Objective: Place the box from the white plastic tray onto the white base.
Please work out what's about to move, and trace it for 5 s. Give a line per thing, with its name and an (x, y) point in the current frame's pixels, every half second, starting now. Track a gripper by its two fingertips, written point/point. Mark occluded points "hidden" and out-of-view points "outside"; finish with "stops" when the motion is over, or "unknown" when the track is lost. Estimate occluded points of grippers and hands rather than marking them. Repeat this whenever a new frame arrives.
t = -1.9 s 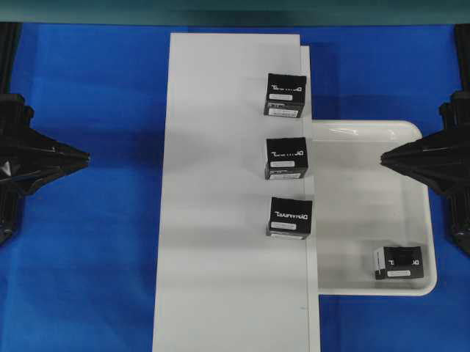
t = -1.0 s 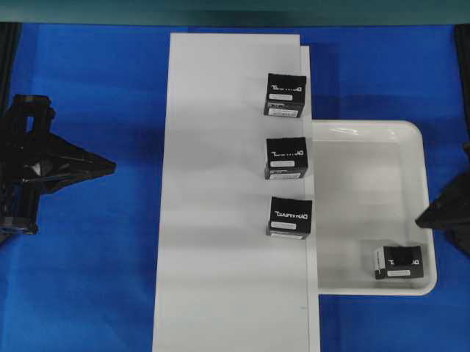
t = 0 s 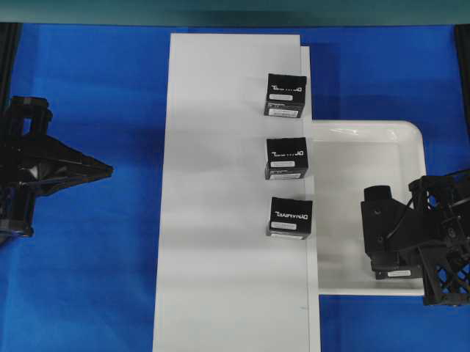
black Dynamixel box: (399, 263) (399, 263) (399, 263) (398, 261) (398, 260) (397, 261) (398, 267) (388, 282) (360, 286) (320, 285) (297, 286)
robot's left gripper: (107, 174)/(107, 174) (107, 176)/(107, 176) (108, 177)/(108, 177) (108, 176)/(108, 176) (110, 177)/(110, 177) (110, 177)/(110, 177) (109, 177)/(109, 177) (105, 173)/(105, 173) (100, 181)/(100, 181) (85, 192)/(85, 192) (84, 197)/(84, 197)
robot's right gripper: (406, 259)/(405, 251) (410, 288)/(405, 232) (411, 286)/(406, 233) (411, 289)/(407, 237) (404, 289)/(401, 240) (397, 279)/(399, 249) (411, 286)/(411, 252) (410, 300)/(409, 261) (360, 308)/(362, 268) (312, 310)/(315, 272) (291, 313)/(294, 277)

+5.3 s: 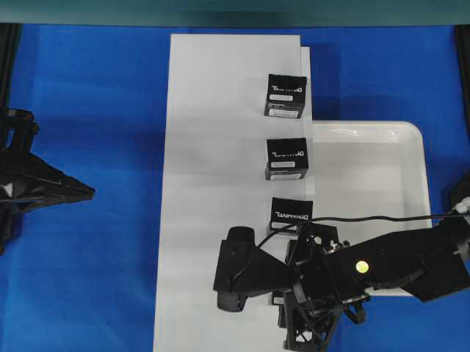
robot's left gripper: (84, 197)/(84, 197) (84, 197)/(84, 197) (83, 197)/(83, 197) (83, 197)/(83, 197) (83, 197)/(83, 197) (84, 198)/(84, 198) (79, 196)/(79, 196) (81, 197)/(81, 197) (76, 194)/(76, 194) (71, 191)/(71, 191) (63, 189)/(63, 189)
robot's right gripper: (291, 313)/(294, 277) (292, 312)/(295, 277) (290, 313)/(292, 278) (287, 315)/(288, 279) (283, 327)/(285, 269) (282, 314)/(284, 252) (283, 285)/(280, 216) (301, 274)/(293, 202) (366, 238)/(356, 168) (401, 215)/(392, 148) (432, 198)/(423, 134)

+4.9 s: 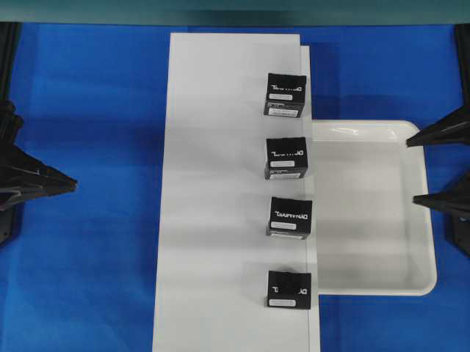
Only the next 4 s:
robot's left gripper: (62, 187)/(62, 187) (64, 190)/(64, 190) (50, 188)/(50, 188) (44, 187)/(44, 187) (44, 187)/(44, 187) (44, 186)/(44, 186) stops
robot's right gripper: (424, 202)/(415, 138) (438, 184)/(432, 122) (437, 176)/(433, 115) (438, 177)/(435, 116) (442, 176)/(437, 115) (449, 175)/(444, 115) (456, 175)/(453, 119) (460, 175)/(458, 120) (460, 176)/(457, 120)

